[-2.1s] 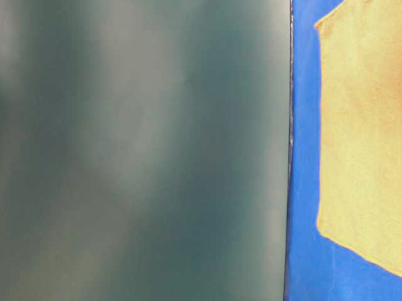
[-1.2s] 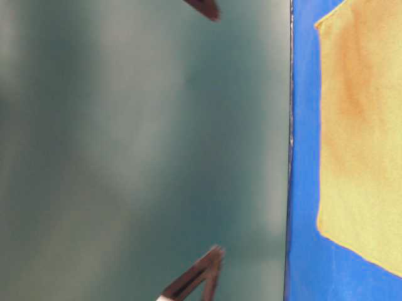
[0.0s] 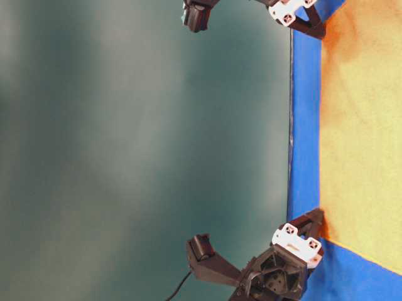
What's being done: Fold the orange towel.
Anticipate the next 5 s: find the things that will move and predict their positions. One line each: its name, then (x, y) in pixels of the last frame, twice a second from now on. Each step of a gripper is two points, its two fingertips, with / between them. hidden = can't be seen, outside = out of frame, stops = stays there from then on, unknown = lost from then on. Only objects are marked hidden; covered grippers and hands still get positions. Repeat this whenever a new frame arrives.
orange towel: (363, 132) (363, 132) (352, 130) (353, 128) (374, 133) (383, 130) stops
left gripper: (323, 212)/(319, 209) (323, 214)/(321, 212) (299, 217)/(297, 215) (307, 219)/(304, 216) (363, 241)/(358, 236) (401, 262)/(401, 257) (401, 271)/(401, 266) (401, 282)/(396, 267) (388, 268)/(374, 256) (368, 243)/(347, 241) (386, 249)/(365, 247)
right gripper: (325, 36)/(322, 39) (325, 36)/(322, 39) (296, 34)/(293, 37) (301, 27)/(298, 30) outside outside outside outside outside outside outside

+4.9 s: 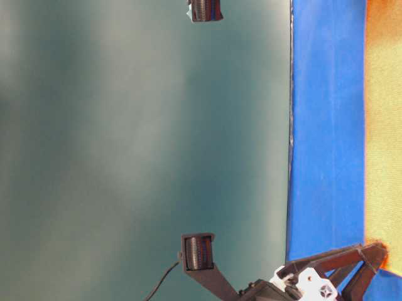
orange towel: (383, 133) (383, 133) (381, 136) (357, 141) (331, 141) (321, 119) (319, 84) (318, 50) (342, 24) (353, 67) (357, 78)
left gripper: (386, 248)/(363, 246) (385, 256)/(379, 252) (377, 260)/(374, 256) (319, 253)/(316, 248) (258, 242)/(254, 237) (242, 184)/(235, 179) (252, 96)/(243, 92) (262, 10)/(252, 6) (291, 1)/(278, 1) (384, 86)/(373, 85) (401, 110)/(384, 100)
right gripper: outside outside outside outside outside outside outside (238, 95)/(235, 97) (252, 62)/(249, 65) (261, 100)/(257, 104) (269, 115)/(265, 119)

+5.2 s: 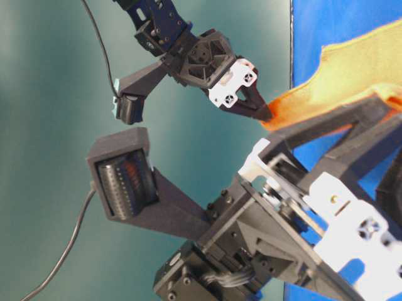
orange towel: (358, 78) (363, 85) (361, 106) (361, 107) (361, 107) (361, 107) (361, 107) (359, 105) (357, 103) (351, 100) (344, 96)
left gripper: (401, 113)/(381, 99) (400, 114)/(336, 109) (258, 226)/(232, 200) (211, 257)/(196, 238) (216, 282)/(204, 263) (261, 172)/(256, 168) (313, 152)/(308, 148) (311, 152)/(306, 148) (308, 152)/(304, 149) (298, 153)/(295, 150) (293, 157)/(289, 153)
right gripper: (271, 117)/(268, 121) (269, 121)/(264, 124) (224, 47)/(219, 50) outside outside (258, 33)/(254, 36) (319, 65)/(314, 69) (320, 65)/(316, 69) (321, 65)/(317, 69) (307, 64)/(303, 68) (293, 51)/(289, 55)

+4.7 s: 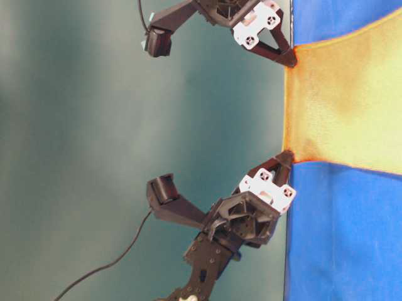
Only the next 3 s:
orange towel: (346, 99) (342, 94) (376, 92) (382, 89) stops
left gripper: (293, 154)/(289, 151) (294, 159)/(288, 154) (377, 170)/(370, 164) (400, 175)/(399, 169) (401, 188)/(401, 169) (324, 231)/(302, 208) outside
right gripper: (296, 63)/(293, 67) (290, 42)/(286, 46) (371, 14)/(365, 18) (399, 2)/(398, 4) (401, 0)/(401, 3) outside outside

